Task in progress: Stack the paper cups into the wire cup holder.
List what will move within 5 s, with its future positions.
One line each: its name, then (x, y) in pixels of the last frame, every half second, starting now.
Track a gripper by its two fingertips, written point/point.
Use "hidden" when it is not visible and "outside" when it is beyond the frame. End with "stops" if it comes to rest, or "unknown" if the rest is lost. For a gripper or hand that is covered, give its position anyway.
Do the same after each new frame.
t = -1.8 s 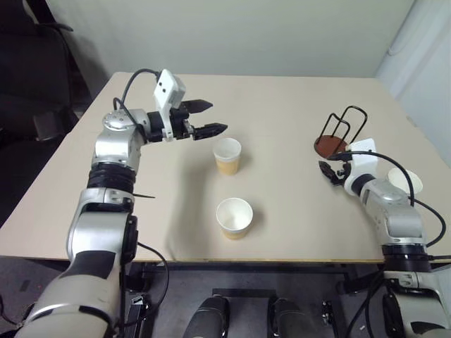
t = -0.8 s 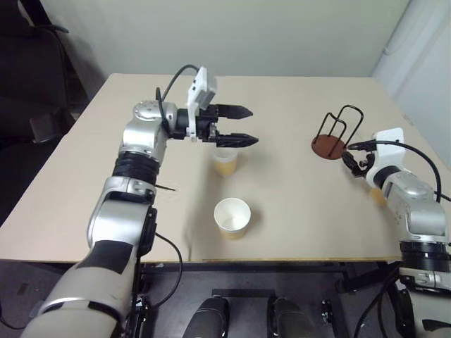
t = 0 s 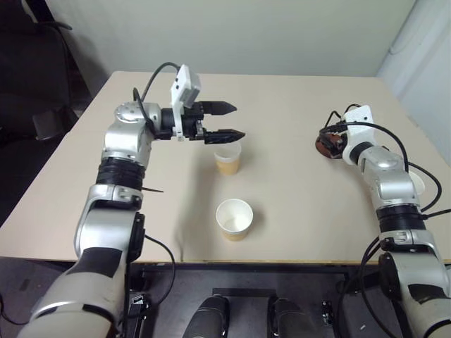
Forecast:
wire cup holder with wooden base: (338, 134) (338, 134) (338, 134) (338, 134) (337, 131) (322, 132) (298, 150) (294, 164) stops
left gripper: (245, 134)/(237, 108) (245, 134)/(236, 108) (244, 133)/(236, 107) (244, 133)/(235, 107) (243, 133)/(234, 107) (243, 133)/(234, 108) (239, 138)/(232, 112) (235, 143)/(230, 117) (236, 142)/(231, 117) (238, 143)/(233, 117) (240, 146)/(236, 120)
right gripper: (319, 136)/(340, 127) (323, 135)/(341, 125) (327, 134)/(343, 123) (332, 133)/(344, 123) (336, 131)/(342, 125) (329, 133)/(332, 129) (312, 146)/(314, 142) (306, 163)/(310, 155) (310, 169)/(321, 152) (330, 170)/(346, 146) (362, 180)/(378, 153)

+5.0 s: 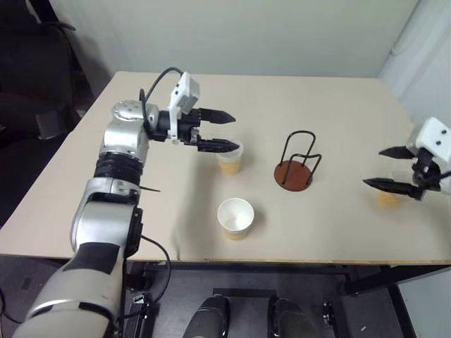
white and tan paper cup: (228, 156) (228, 156) (228, 156) (228, 156) (228, 156) (228, 156) (228, 156) (228, 156) (230, 156) (225, 147) (249, 122)
left gripper: (240, 146)/(236, 120) (236, 151)/(233, 124) (232, 156)/(230, 128) (230, 160)/(228, 132) (225, 158)/(225, 132) (222, 156)/(223, 132) (222, 157)/(224, 135) (221, 159)/(225, 137) (222, 157)/(225, 146) (218, 152)/(220, 146) (242, 130)/(243, 125)
right gripper: (362, 180)/(378, 153) (353, 176)/(368, 145) (344, 172)/(357, 138) (337, 169)/(349, 134) (338, 170)/(348, 135) (340, 170)/(350, 134) (340, 170)/(350, 134) (340, 170)/(350, 134) (340, 170)/(350, 134) (345, 169)/(356, 134) (352, 167)/(364, 134)

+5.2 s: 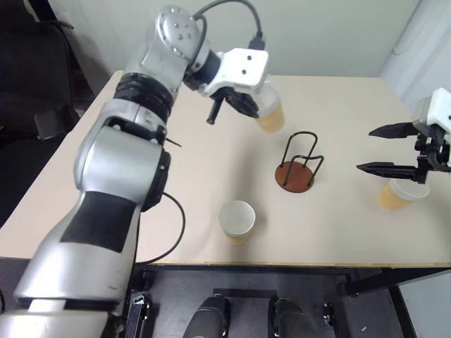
white and tan paper cup: (266, 107) (302, 116) (304, 119) (304, 122) (303, 126) (305, 128) (310, 127) (304, 146) (300, 161) stops
left gripper: (258, 117)/(259, 111) (291, 126)/(293, 120) (293, 128)/(295, 123) (293, 131)/(295, 126) (292, 136)/(295, 130) (294, 137)/(297, 132) (300, 137)/(302, 132) (293, 134)/(300, 112) (285, 128)/(296, 89) (279, 149)/(287, 115) (280, 160)/(290, 127)
right gripper: (356, 166)/(369, 134) (358, 169)/(370, 137) (359, 171)/(370, 140) (358, 174)/(368, 143) (356, 176)/(367, 145) (356, 177)/(367, 146) (357, 176)/(369, 144) (356, 177)/(368, 145) (352, 179)/(366, 149) (369, 193)/(381, 165) (397, 203)/(408, 174)

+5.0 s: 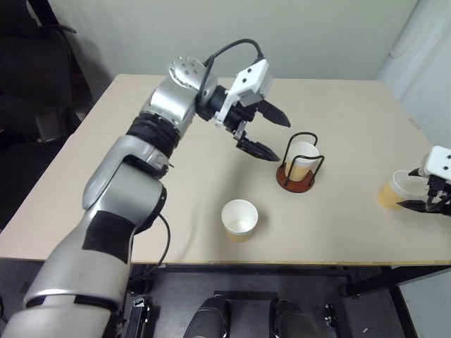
white and tan paper cup: (400, 188) (400, 188) (400, 188) (398, 189) (396, 189) (374, 159) (350, 142) (321, 137) (316, 145) (308, 155) (307, 160)
left gripper: (280, 160)/(290, 127) (281, 159)/(292, 125) (280, 159)/(292, 124) (275, 161)/(287, 126) (268, 163)/(280, 130) (254, 157)/(261, 127) (243, 155)/(248, 125) (238, 154)/(242, 124) (239, 154)/(243, 124) (240, 154)/(244, 123) (240, 157)/(245, 127)
right gripper: (397, 203)/(408, 174) (394, 205)/(402, 177) (397, 210)/(402, 187) (394, 205)/(401, 191) (392, 203)/(399, 194) (371, 175)/(381, 166) (348, 159)/(358, 148) (321, 154)/(330, 143) (316, 157)/(323, 140) (309, 161)/(313, 135) (323, 154)/(328, 123)

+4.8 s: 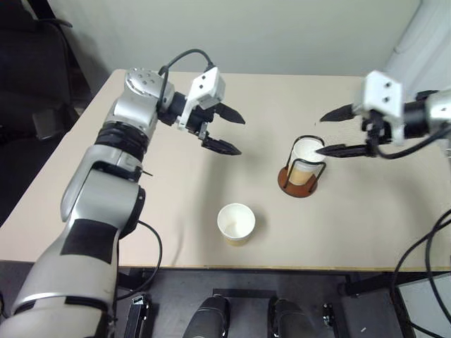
white and tan paper cup: (236, 224) (236, 224) (236, 224) (236, 224) (236, 224) (235, 223) (235, 224) (234, 217) (230, 199) (227, 184) (227, 183)
left gripper: (242, 154)/(245, 123) (238, 161)/(246, 132) (233, 169)/(247, 141) (230, 188)/(247, 160) (226, 206)/(247, 180) (228, 213)/(250, 188) (232, 216)/(248, 199) (238, 204)/(244, 198) (235, 185)/(240, 180) (235, 171)/(237, 167) (235, 170)/(237, 166)
right gripper: (315, 151)/(319, 120) (336, 157)/(342, 126) (357, 162)/(364, 131) (364, 166)/(370, 135) (367, 170)/(372, 140) (368, 174)/(373, 144) (367, 176)/(372, 146) (364, 171)/(369, 140) (357, 156)/(362, 125) (354, 144)/(358, 114) (353, 138)/(358, 107)

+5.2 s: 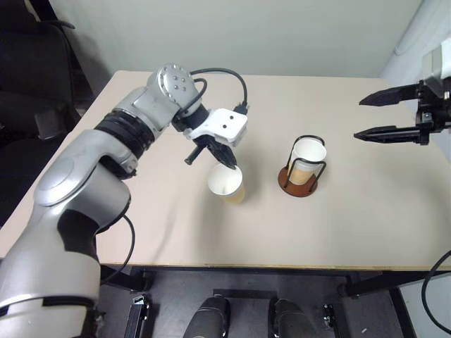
white and tan paper cup: (227, 183) (227, 183) (227, 183) (247, 163) (268, 143) (289, 132) (306, 127) (306, 136) (307, 141) stops
left gripper: (235, 170)/(237, 165) (235, 169)/(237, 165) (235, 169)/(237, 165) (255, 147)/(258, 143) (275, 125)/(278, 120) (297, 114)/(300, 109) (312, 109)/(315, 105) (311, 118)/(314, 113) (312, 123)/(315, 118) (307, 133)/(317, 104) (319, 121)/(326, 90)
right gripper: (353, 135)/(359, 104) (352, 118)/(359, 85) (346, 99)/(354, 63) (348, 100)/(356, 62) (350, 101)/(359, 62) (358, 101)/(366, 63) (361, 102)/(369, 63) (360, 104)/(369, 65) (362, 106)/(370, 67) (364, 108)/(373, 69) (367, 108)/(375, 70)

